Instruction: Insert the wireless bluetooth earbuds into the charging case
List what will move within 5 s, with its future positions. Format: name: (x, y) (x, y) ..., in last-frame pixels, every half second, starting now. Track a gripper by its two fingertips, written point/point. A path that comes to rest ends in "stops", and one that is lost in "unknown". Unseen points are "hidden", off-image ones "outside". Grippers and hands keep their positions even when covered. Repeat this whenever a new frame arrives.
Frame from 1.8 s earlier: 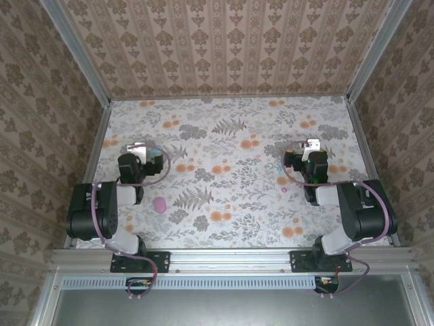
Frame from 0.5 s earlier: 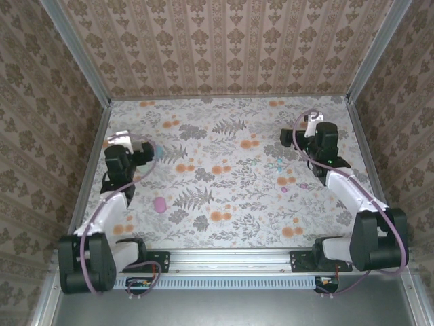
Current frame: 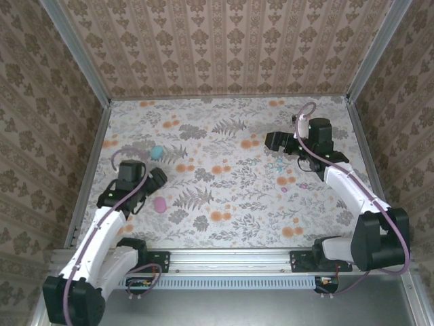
pink charging case: (159, 204) (159, 204) (159, 204) (162, 204) hidden hidden (226, 162) (226, 162) (226, 163) (229, 149) (233, 162)
robot's left gripper: (140, 190)/(159, 176) (143, 207)/(163, 200) (154, 206)/(168, 203) (158, 207)/(169, 205) (193, 180)/(201, 184) (219, 159)/(221, 168) (224, 160)/(224, 170) (223, 159)/(224, 169) (222, 160)/(223, 170) (212, 144)/(218, 165) (196, 128)/(209, 139)
robot's right gripper: (266, 137)/(283, 139) (265, 140)/(282, 143) (266, 139)/(284, 144) (266, 140)/(284, 145) (263, 138)/(277, 144) (248, 147)/(254, 153) (231, 154)/(236, 161) (223, 160)/(227, 165) (224, 162)/(227, 164) (229, 150)/(231, 153) (234, 150)/(236, 153)

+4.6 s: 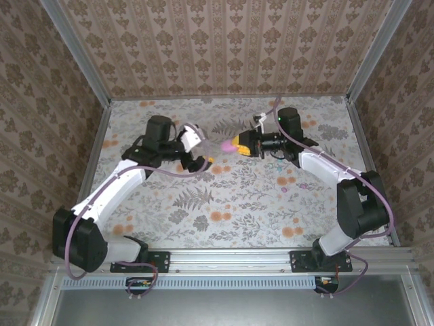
pink charging case: (229, 146) (234, 166) (236, 179) (236, 181) (237, 181) hidden (226, 178) (226, 178) (226, 178) (225, 179) (224, 163)
robot's left gripper: (205, 140)/(214, 160) (193, 128)/(207, 138) (189, 145)/(204, 147) (194, 154)/(210, 154) (190, 155)/(206, 155) (180, 155)/(197, 154) (170, 156)/(187, 154) (169, 156)/(187, 155) (164, 158)/(182, 156) (162, 160)/(180, 158) (169, 155)/(186, 154)
robot's right gripper: (232, 144)/(233, 148) (234, 159)/(236, 163) (235, 175)/(238, 178) (241, 182)/(249, 189) (235, 181)/(245, 185) (212, 187)/(222, 188) (219, 174)/(229, 170) (232, 183)/(234, 168) (232, 187)/(232, 172) (230, 185)/(229, 175) (226, 176)/(226, 167)

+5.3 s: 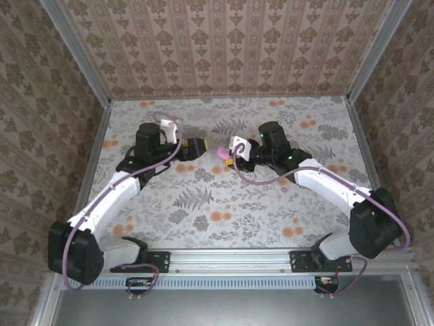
pink charging case: (224, 153) (226, 149) (229, 147) (224, 132) (224, 130) (223, 129) (227, 131) stops
robot's left gripper: (193, 144)/(207, 144) (215, 148)/(224, 148) (222, 144)/(224, 143) (220, 132)/(221, 130) (220, 131)/(220, 129) (219, 132)/(221, 128) (200, 130)/(211, 145) (218, 131)/(224, 148) (225, 133)/(228, 145) (225, 131)/(228, 143) (225, 131)/(228, 142)
robot's right gripper: (226, 160)/(227, 151) (225, 156)/(228, 147) (226, 154)/(230, 142) (227, 146)/(234, 130) (225, 138)/(230, 123) (224, 136)/(227, 126) (230, 136)/(231, 129) stops

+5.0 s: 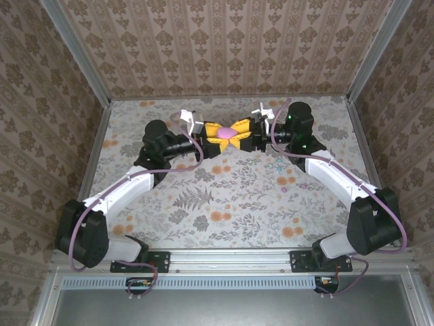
pink charging case: (227, 133) (227, 132) (226, 132) (226, 131) (226, 130) (227, 127) (228, 124) (228, 122) (226, 120) (220, 120) (220, 119)
robot's left gripper: (225, 131)/(228, 142) (225, 131)/(228, 141) (226, 131)/(228, 141) (226, 132)/(228, 139) (224, 129)/(227, 135) (225, 127)/(228, 133) (226, 126)/(229, 131) (229, 127)/(231, 133) (224, 124)/(227, 130) (219, 125)/(223, 131) (219, 124)/(222, 131)
robot's right gripper: (230, 139)/(230, 131) (230, 137)/(230, 129) (230, 137)/(230, 129) (230, 139)/(231, 126) (236, 134)/(243, 125) (235, 129)/(242, 124) (233, 130)/(240, 125) (232, 117)/(240, 113) (256, 107)/(264, 106) (290, 171)/(298, 177) (276, 180)/(284, 179)

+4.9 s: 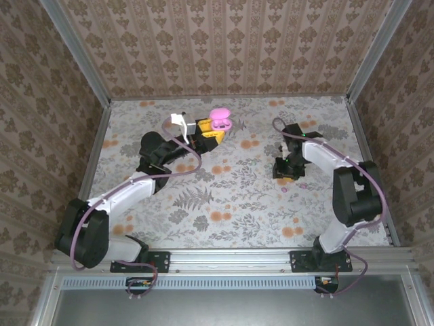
pink charging case: (220, 120) (218, 119) (219, 120) (219, 120) (220, 120) (216, 119) (211, 118) (202, 118) (197, 120) (194, 120) (193, 120)
pink earbud: (284, 190) (284, 190) (284, 190) (284, 190) (284, 190) (269, 171) (250, 149) (233, 174) (238, 187) stops
robot's left gripper: (219, 124)/(222, 131) (218, 124)/(221, 131) (218, 125)/(221, 131) (218, 126)/(222, 132) (218, 126)/(222, 132) (219, 127)/(222, 133) (210, 123)/(214, 130) (202, 123)/(206, 129) (195, 125)/(200, 130) (192, 125)/(197, 131) (191, 125)/(196, 131)
robot's right gripper: (277, 178)/(285, 179) (278, 187)/(286, 185) (279, 189)/(286, 187) (280, 189)/(287, 186) (281, 190)/(286, 188) (278, 181)/(282, 180) (248, 145)/(250, 147) (244, 140)/(245, 144) (241, 165)/(247, 166) (235, 179)/(243, 178) (236, 187)/(242, 184)

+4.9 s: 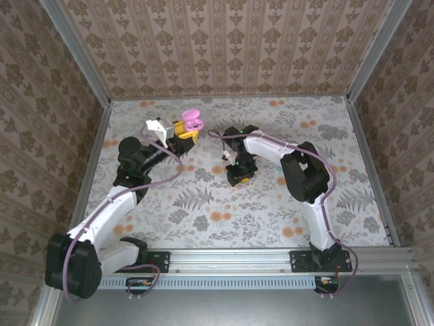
pink charging case: (193, 120) (193, 121) (193, 121) (193, 122) (193, 122) (188, 120) (186, 120) (193, 122) (206, 125) (209, 124) (210, 122)
pink earbud: (239, 186) (239, 186) (239, 186) (239, 186) (237, 185) (227, 170) (221, 155) (219, 143) (215, 129) (214, 126) (213, 126)
robot's left gripper: (191, 125)/(196, 131) (191, 126)/(196, 132) (191, 126)/(196, 132) (191, 127)/(196, 132) (191, 127)/(196, 132) (187, 126)/(192, 131) (183, 124)/(188, 129) (197, 133)/(200, 139) (207, 130)/(210, 136) stops
robot's right gripper: (235, 185)/(242, 183) (237, 187)/(243, 184) (237, 187)/(242, 184) (237, 187)/(242, 184) (238, 186)/(242, 185) (221, 161)/(223, 163) (217, 155)/(219, 158) (221, 122)/(222, 123) (215, 122)/(217, 121) stops

